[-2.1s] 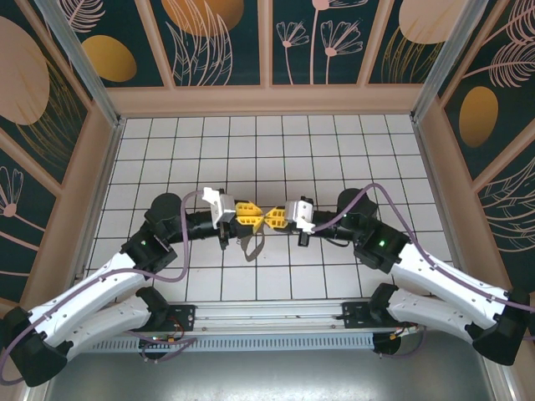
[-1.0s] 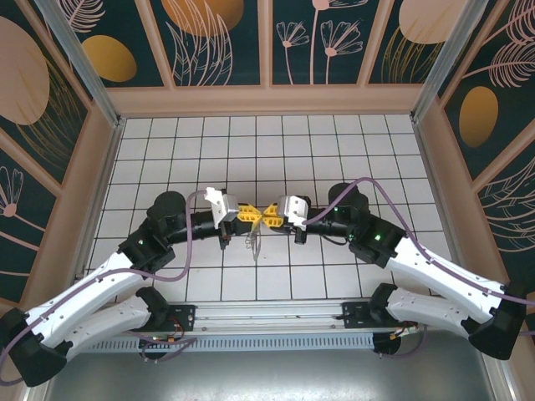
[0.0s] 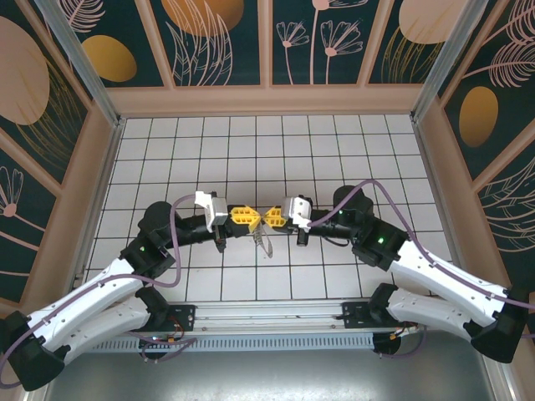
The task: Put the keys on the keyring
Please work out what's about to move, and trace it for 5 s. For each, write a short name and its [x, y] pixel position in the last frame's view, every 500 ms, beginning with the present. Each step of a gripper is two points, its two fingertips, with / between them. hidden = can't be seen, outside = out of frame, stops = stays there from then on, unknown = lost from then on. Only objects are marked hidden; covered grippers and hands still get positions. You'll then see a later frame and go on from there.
metal keyring holder with handle: [262, 238] [262, 240] [259, 240] [260, 240] [253, 243] [247, 245] [248, 245] [254, 243] [259, 241] stops
robot's right gripper: [265, 218]/[265, 218] [263, 220]/[263, 219] [270, 226]/[272, 214] [265, 223]/[265, 220] [262, 222]/[263, 222] [261, 223]/[262, 220] [260, 224]/[260, 222] [259, 224]/[259, 223] [260, 226]/[260, 220] [266, 233]/[268, 219] [263, 238]/[265, 225]

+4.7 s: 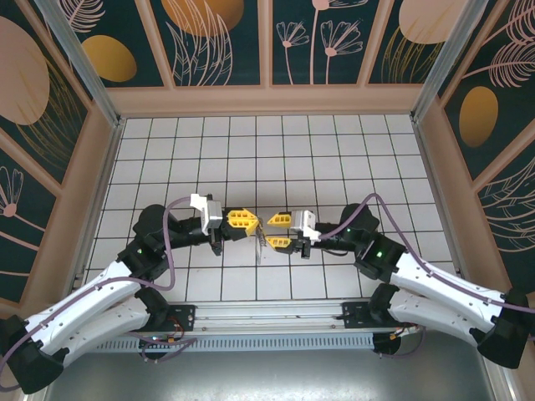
metal keyring holder with handle: [259, 241] [256, 237] [259, 231] [261, 229] [260, 239] [258, 233] [255, 220] [264, 218] [278, 194] [274, 193] [258, 174]
key with yellow tag: [252, 227] [252, 224] [252, 222] [252, 221] [252, 221] [255, 215] [256, 206] [262, 204] [280, 189] [280, 172] [265, 161]
robot's left gripper: [258, 220]/[258, 220] [257, 216]/[257, 216] [255, 215]/[255, 215] [255, 213]/[255, 213] [255, 213]/[255, 213] [257, 209]/[257, 209] [257, 203]/[257, 203] [262, 202]/[262, 202] [262, 205]/[269, 215] [257, 202]/[269, 216] [232, 190]/[253, 202]
robot's right gripper: [266, 238]/[268, 225] [261, 237]/[262, 225] [258, 228]/[258, 227] [260, 227]/[261, 222] [262, 221]/[262, 220] [264, 210]/[265, 210] [266, 199]/[266, 199] [271, 198]/[271, 198] [283, 186]/[283, 186] [281, 172]/[281, 172] [261, 156]/[261, 156]

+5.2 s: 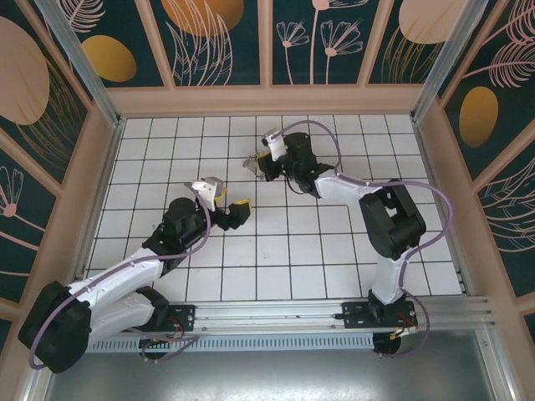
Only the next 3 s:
metal keyring holder with handle: [252, 165] [264, 178] [271, 183] stops
key with yellow tag: [260, 158] [277, 191] [278, 202] [273, 207] stops
robot's left gripper: [227, 190]/[249, 200] [226, 185]/[249, 195] [226, 184]/[251, 191] [159, 179]/[188, 172] [140, 189]/[170, 182] [142, 184]/[172, 179] [143, 184]/[172, 179]
robot's right gripper: [259, 159]/[260, 159] [279, 198]/[279, 198] [286, 199]/[310, 191] [342, 184]/[371, 184] [354, 186]/[383, 187] [361, 180]/[389, 184] [359, 183]/[388, 187]

